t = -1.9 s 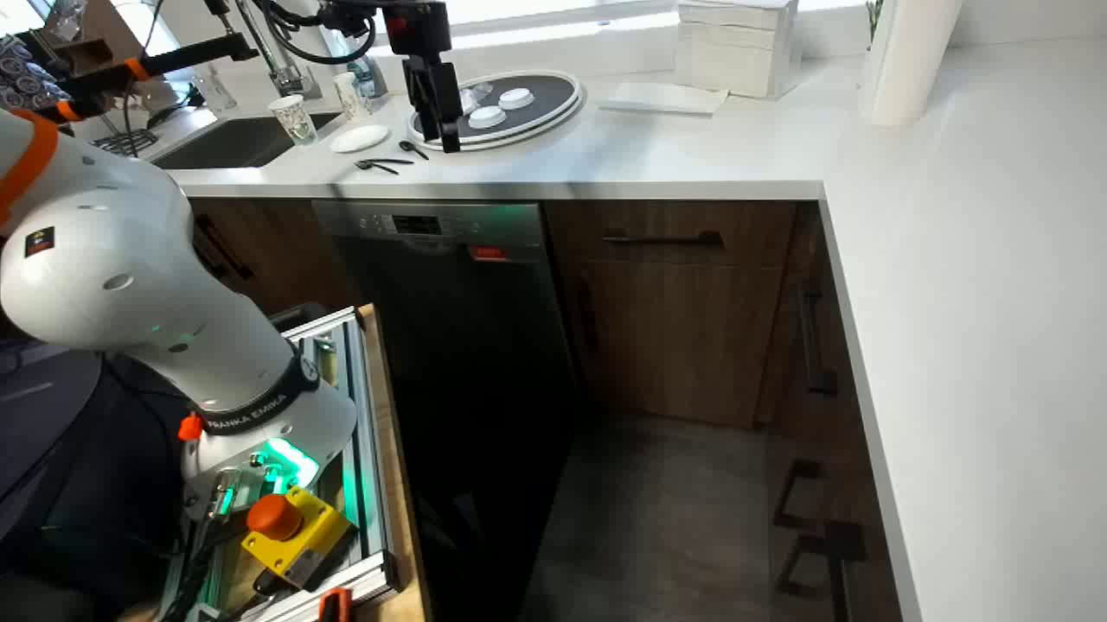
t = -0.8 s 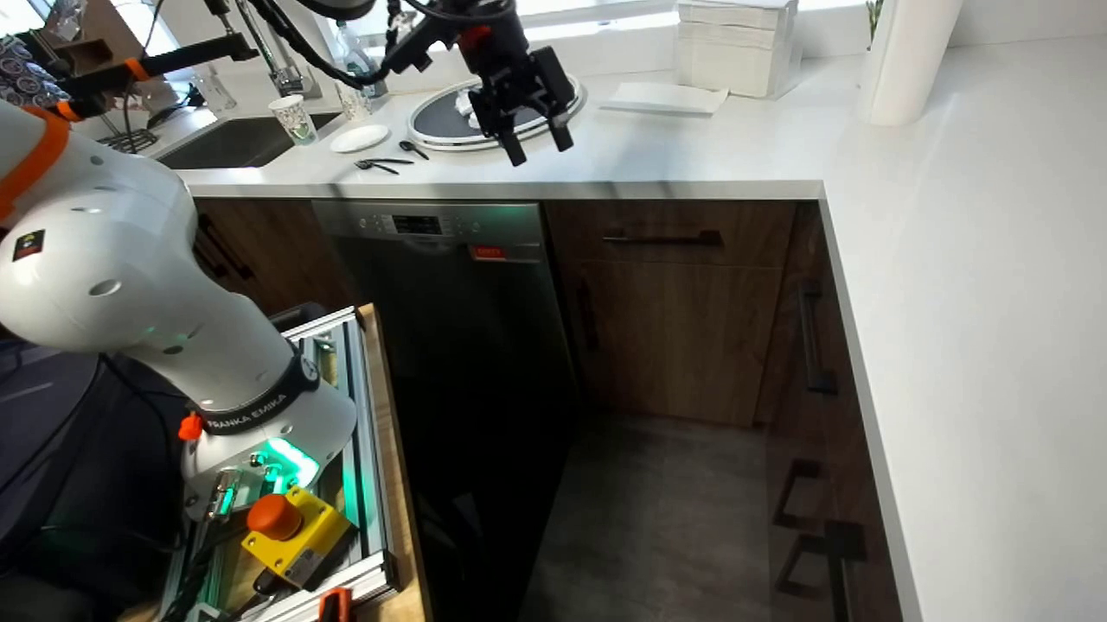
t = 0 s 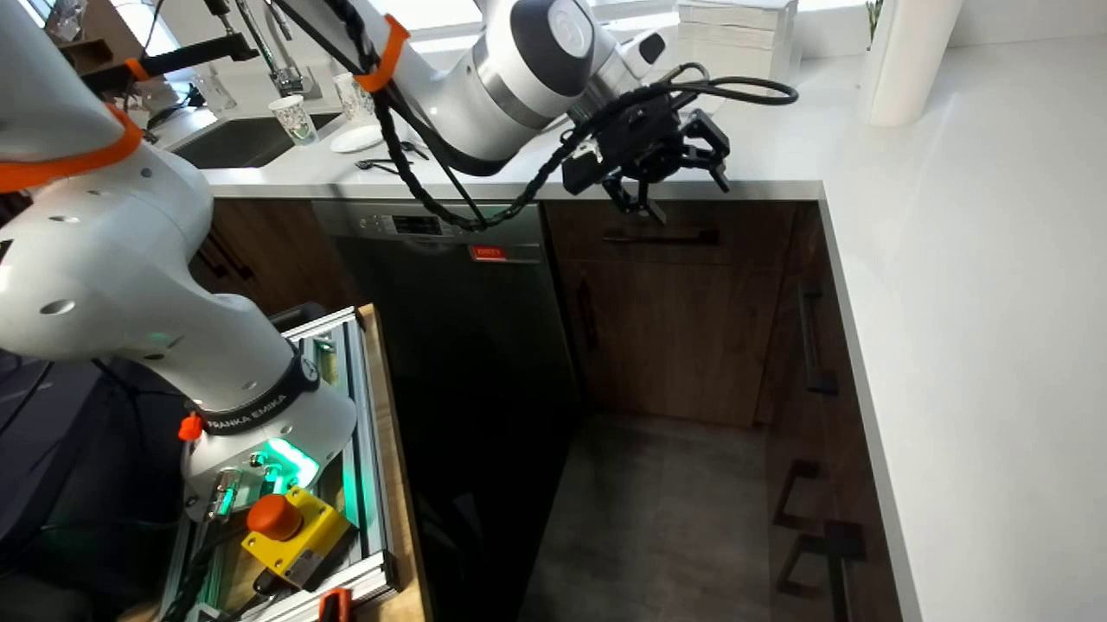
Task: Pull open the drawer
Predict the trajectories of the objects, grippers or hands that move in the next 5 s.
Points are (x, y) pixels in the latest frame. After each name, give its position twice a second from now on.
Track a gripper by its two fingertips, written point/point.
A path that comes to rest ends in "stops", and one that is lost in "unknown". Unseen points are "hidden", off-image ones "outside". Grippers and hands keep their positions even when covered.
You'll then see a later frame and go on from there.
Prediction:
gripper: (723, 188)/(665, 220) (742, 200)/(683, 230) (750, 205)/(691, 234) (768, 236)/(709, 259) (789, 260)/(730, 279) (799, 291)/(741, 304) (789, 305)/(733, 313) (797, 311)/(740, 321) (809, 316)/(752, 331) (810, 324)/(754, 339) (804, 326)/(749, 341)

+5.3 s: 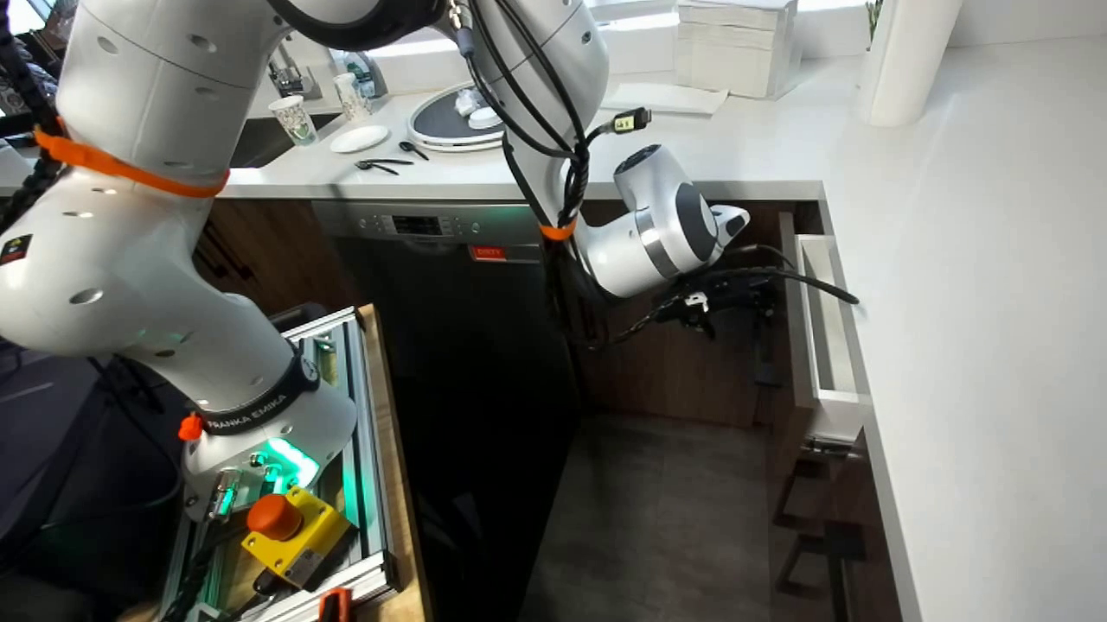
gripper: (767, 324)/(715, 337) (733, 310)/(683, 321) (701, 292)/(653, 301) (675, 281)/(628, 282) (657, 238)/(616, 225) (650, 195)/(608, 177) (662, 210)/(622, 189) (732, 246)/(709, 224) (768, 260)/(765, 257) (790, 285)/(789, 284) (783, 307)/(783, 307)

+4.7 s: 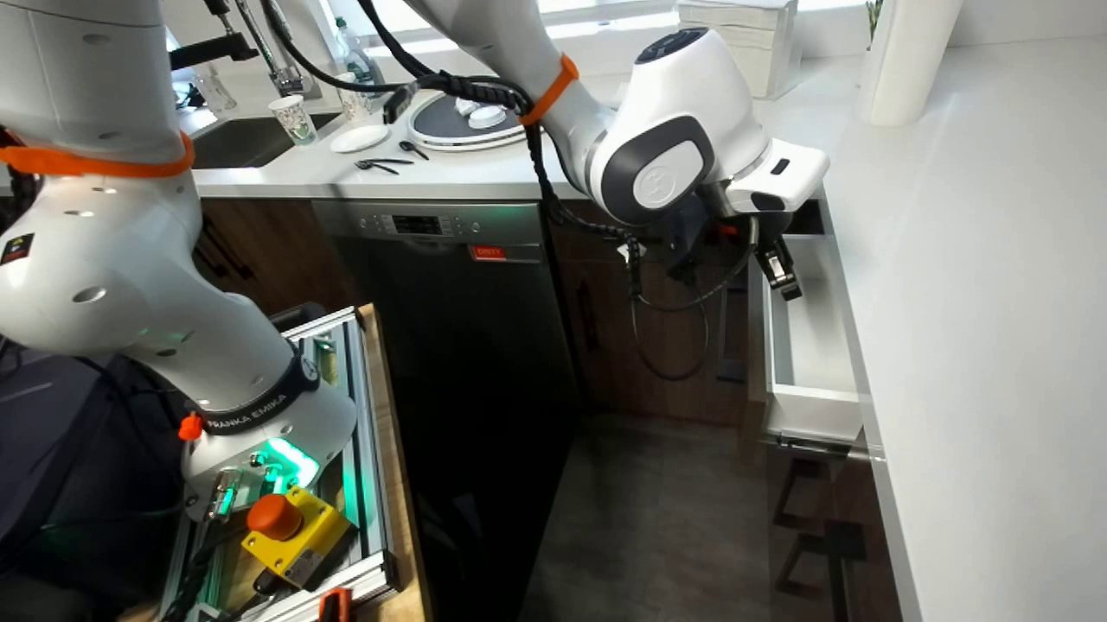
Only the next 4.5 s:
white drawer with dark wood front: (803, 335) (803, 335) (789, 335) (766, 334) (746, 333) (734, 332) stops
gripper: (792, 296)/(792, 296) (780, 310)/(780, 310) (765, 309)/(765, 309) (707, 292)/(707, 292) (656, 289)/(656, 288) (634, 280)/(634, 280) (681, 239)/(680, 235) (652, 193)/(645, 168) (594, 121)/(588, 94) unknown

